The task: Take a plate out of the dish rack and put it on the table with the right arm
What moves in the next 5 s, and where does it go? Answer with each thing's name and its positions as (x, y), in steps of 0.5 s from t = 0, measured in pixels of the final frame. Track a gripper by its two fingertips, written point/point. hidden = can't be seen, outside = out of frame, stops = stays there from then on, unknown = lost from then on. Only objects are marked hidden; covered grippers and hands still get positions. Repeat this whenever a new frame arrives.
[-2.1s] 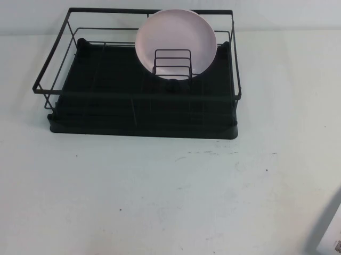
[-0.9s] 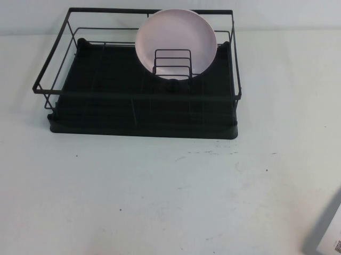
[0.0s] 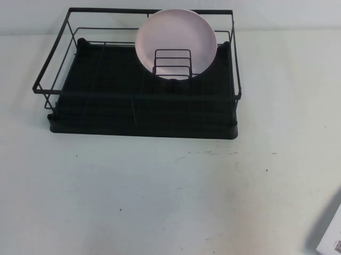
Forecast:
robot's right gripper: outside (296, 41)/(296, 41) (216, 18)/(216, 18) (204, 26)/(215, 22) (202, 33)/(214, 26) (202, 33)/(214, 25) (204, 38)/(216, 31) (205, 36)/(217, 29) (204, 42)/(214, 37) (205, 40)/(210, 38) (209, 32)/(210, 32)

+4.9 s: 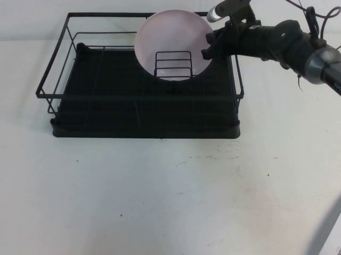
pink plate: (174, 45) (175, 25) (196, 7) (223, 45) (211, 131) (181, 162) (179, 167) (179, 169) stops
robot's right gripper: (209, 37)/(210, 36) outside outside outside (261, 143)/(262, 144) (224, 159)/(224, 159) (221, 167)/(222, 167) (212, 163)/(227, 166) (227, 145)/(232, 145) (285, 142)/(285, 142) (324, 190)/(324, 190)

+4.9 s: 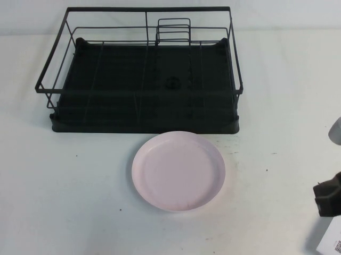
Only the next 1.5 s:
robot's right gripper: (318, 190)/(318, 190) outside outside outside

